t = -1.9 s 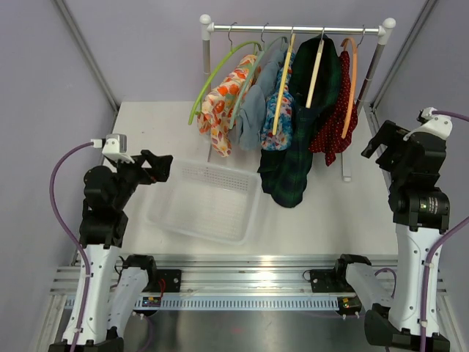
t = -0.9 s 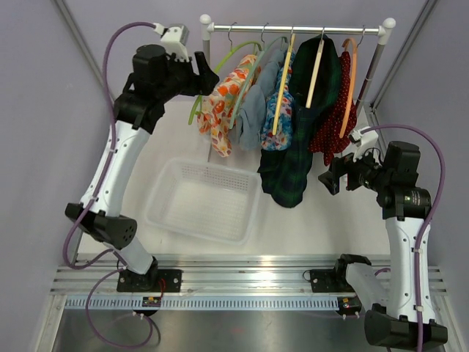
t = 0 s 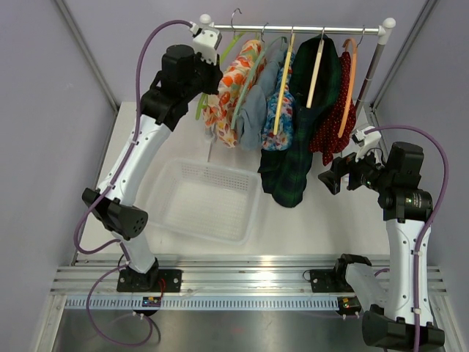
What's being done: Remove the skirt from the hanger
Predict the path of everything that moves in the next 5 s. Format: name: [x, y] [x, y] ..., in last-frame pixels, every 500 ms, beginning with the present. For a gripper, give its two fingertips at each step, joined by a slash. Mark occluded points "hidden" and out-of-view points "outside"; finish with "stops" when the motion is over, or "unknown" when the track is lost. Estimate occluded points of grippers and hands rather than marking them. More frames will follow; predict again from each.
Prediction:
orange floral skirt: [229, 93] [225, 98] [210, 119] [195, 134] [189, 142] [190, 150] [228, 153] [294, 180] [303, 201] [291, 221] [291, 221]
lime green hanger: [225, 65] [213, 74] [192, 99] [169, 121] [166, 130] [165, 136] [169, 138] [170, 134] [185, 130] [200, 123] [215, 88]
robot's left gripper: [219, 72]/[221, 73] [209, 78]/[211, 78] [188, 110]/[190, 111] [161, 138]/[163, 138] [158, 145]/[161, 145] [158, 150]/[160, 149] [153, 158]/[155, 158] [152, 153]/[154, 153] [174, 146]/[177, 147] [189, 134]/[192, 135] [205, 97]/[207, 98]
robot's right gripper: [320, 175]/[342, 163] [318, 179]/[339, 165] [315, 187]/[330, 166] [273, 197]/[275, 168] [183, 209]/[189, 179] [179, 175]/[179, 175] [270, 139]/[270, 139] [323, 147]/[323, 147] [312, 166]/[312, 166] [298, 188]/[310, 169] [296, 194]/[304, 176]

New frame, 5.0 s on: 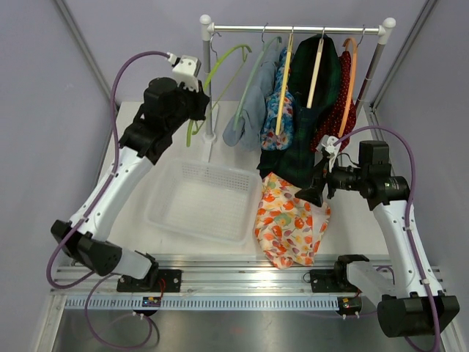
orange floral skirt: [291, 221] [291, 221] [291, 221] [291, 221] [291, 221] [291, 221] [291, 221] [273, 216] [243, 191] [211, 164] [194, 169]
lime green hanger: [215, 87] [222, 71] [223, 75] [229, 77] [228, 77] [226, 77] [224, 77] [224, 77] [223, 75] [222, 74] [221, 72]
robot's left gripper: [205, 97]/[208, 98] [215, 79]/[217, 80] [197, 78]/[225, 83] [236, 163]/[256, 187] [268, 221]/[276, 249] [274, 228]/[279, 252] [277, 245]/[277, 247] [275, 213]/[275, 213] [216, 146]/[216, 146] [164, 97]/[164, 97] [180, 133]/[180, 133]
robot's right gripper: [296, 194]/[304, 176] [295, 195]/[303, 176] [296, 195]/[304, 176] [307, 187]/[320, 171] [308, 187]/[321, 172] [308, 187]/[321, 172] [308, 187]/[321, 172] [312, 183]/[327, 169] stops

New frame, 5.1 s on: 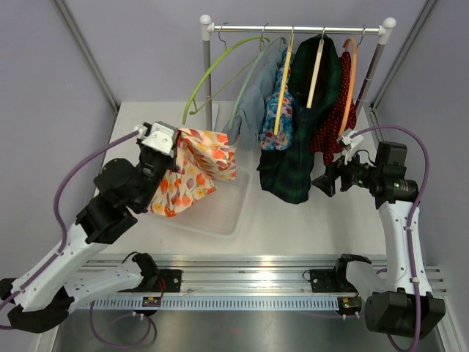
orange floral skirt: [191, 169] [201, 171] [206, 185] [204, 197] stops
lime green hanger: [221, 72] [223, 75] [227, 77] [227, 77] [224, 77] [223, 77] [222, 76] [221, 75] [222, 76] [232, 77] [233, 77]
light blue denim skirt: [254, 104] [254, 104] [254, 104] [254, 104] [254, 104] [253, 104] [252, 104] [251, 105] [248, 111] [257, 117] [264, 124]
mint green hanger: [254, 76] [254, 76] [254, 76] [254, 76] [254, 76] [254, 76] [253, 76] [253, 76] [255, 77] [262, 73] [271, 85]
yellow hanger: [284, 82] [284, 82] [284, 82] [284, 82] [284, 82] [284, 82] [284, 82] [284, 82] [285, 82] [293, 82] [295, 82]
robot's left gripper: [179, 130]/[179, 130] [183, 127]/[183, 127] [173, 138]/[173, 138] [175, 157]/[199, 170] [167, 162]/[194, 176] [162, 166]/[189, 177] stops
robot's right gripper: [313, 182]/[328, 169] [313, 182]/[328, 169] [313, 182]/[328, 169] [313, 181]/[328, 165] [276, 149]/[286, 129] [227, 95]/[255, 86] [240, 76]/[265, 76] [248, 76]/[260, 76] [253, 75]/[257, 75] [261, 67]/[265, 67] [262, 65]/[266, 65]

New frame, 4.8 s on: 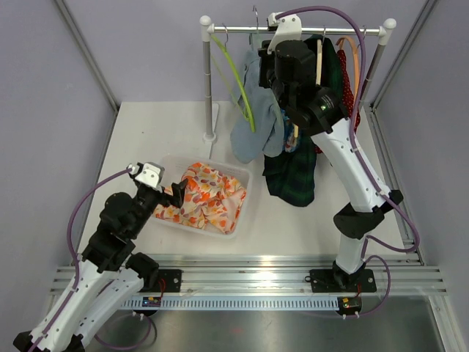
lime green hanger: [234, 77] [232, 77] [228, 78] [225, 77] [222, 77] stops
light blue denim skirt: [258, 113] [273, 142] [306, 188] [308, 201] [307, 204] [302, 205] [272, 197] [255, 206] [277, 213] [292, 217] [298, 219]
mint green hanger: [267, 72] [278, 105] [307, 154] [309, 167] [308, 170] [307, 172] [311, 177] [319, 175] [319, 180] [318, 173] [310, 164]
blue floral skirt: [286, 109] [280, 105] [284, 109] [277, 108] [272, 107] [272, 107] [275, 101] [271, 101] [273, 103] stops
yellow hanger: [295, 82] [295, 81] [296, 79] [290, 81] [285, 82] [285, 82] [291, 79] [289, 76] [290, 78] [285, 81] [285, 82]
robot's left gripper: [160, 166]/[187, 179] [173, 164]/[198, 182] [249, 179]/[263, 208] [289, 204]/[306, 227] [308, 204]/[313, 208] [302, 206]/[302, 206] [254, 184]/[254, 184] [257, 157]/[257, 157] [301, 169]/[301, 169] [296, 185]/[304, 198] [252, 162]/[268, 193]
robot's right gripper: [262, 62]/[266, 61] [273, 96]/[276, 94] [304, 148]/[307, 146] [303, 164]/[306, 162] [303, 163]/[305, 161] [307, 163]/[310, 161] [322, 166]/[325, 165] [331, 165]/[334, 164] [326, 171]/[329, 169] [334, 164]/[337, 162] [318, 158]/[321, 155]

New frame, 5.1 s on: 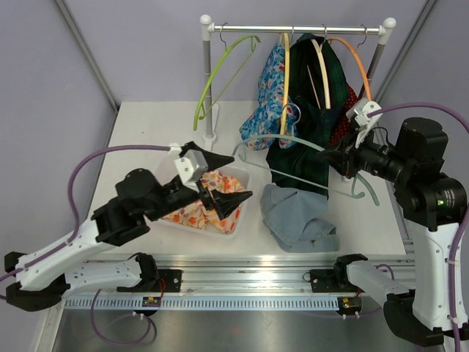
lime green hanger: [223, 74] [221, 73] [221, 73] [222, 74] [226, 77] [232, 76] stops
light blue denim skirt: [298, 219] [298, 219] [298, 219] [298, 219] [298, 219] [298, 219] [298, 219] [299, 219] [287, 209] [211, 155] [208, 193]
mint green hanger: [306, 162] [296, 121] [293, 89] [285, 73] [273, 77] [265, 76] [262, 76] stops
robot's left gripper: [236, 160]/[254, 191] [198, 170]/[219, 195] [182, 174]/[203, 196] [177, 176]/[199, 197] [175, 178]/[196, 199] [182, 180]/[203, 201] [256, 194]/[268, 222] [295, 206]/[302, 219] [284, 179]/[284, 179] [197, 119]/[198, 119] [201, 187]/[201, 188]
robot's right gripper: [319, 152]/[321, 150] [307, 109]/[310, 107] [299, 78]/[303, 76] [288, 56]/[292, 55] [275, 69]/[279, 67] [263, 79]/[281, 68] [295, 136]/[316, 105] [311, 178]/[333, 159] [325, 164]/[351, 155] stops

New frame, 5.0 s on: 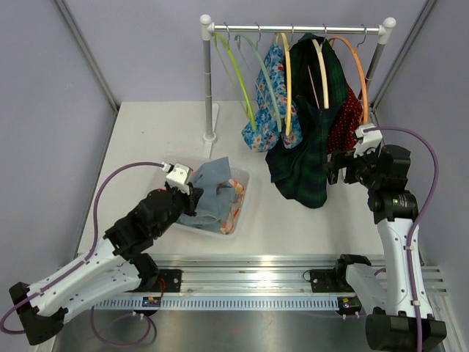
lime green hanger: [234, 76] [232, 77] [229, 77] [231, 77] [227, 78] [226, 79] [227, 78] [225, 77] stops
blue floral skirt: [272, 107] [273, 107] [272, 107] [272, 107] [278, 105] [279, 104] [284, 135] [290, 162] [295, 170] [296, 177] [270, 205]
yellow hanger: [287, 82] [287, 82] [287, 82] [288, 82] [294, 80] [302, 76] [300, 105] [302, 134] [309, 146] [316, 155] [324, 161]
robot's left gripper: [202, 189]/[202, 190] [206, 200]/[219, 199] [186, 176]/[208, 182] [174, 181]/[197, 190] [173, 183]/[197, 192] [183, 181]/[205, 194] [212, 176]/[229, 197] [271, 188]/[285, 216] [295, 194]/[301, 203] [290, 185]/[290, 185] [265, 171]/[265, 171]
robot's right gripper: [324, 166]/[350, 158] [318, 171]/[341, 159] [297, 125]/[317, 109] [276, 82]/[298, 79] [288, 77]/[290, 77] [296, 72]/[299, 71] [296, 104]/[299, 104] [301, 136]/[303, 135] [309, 151]/[312, 150] [318, 160]/[320, 159] [324, 161]/[327, 161]

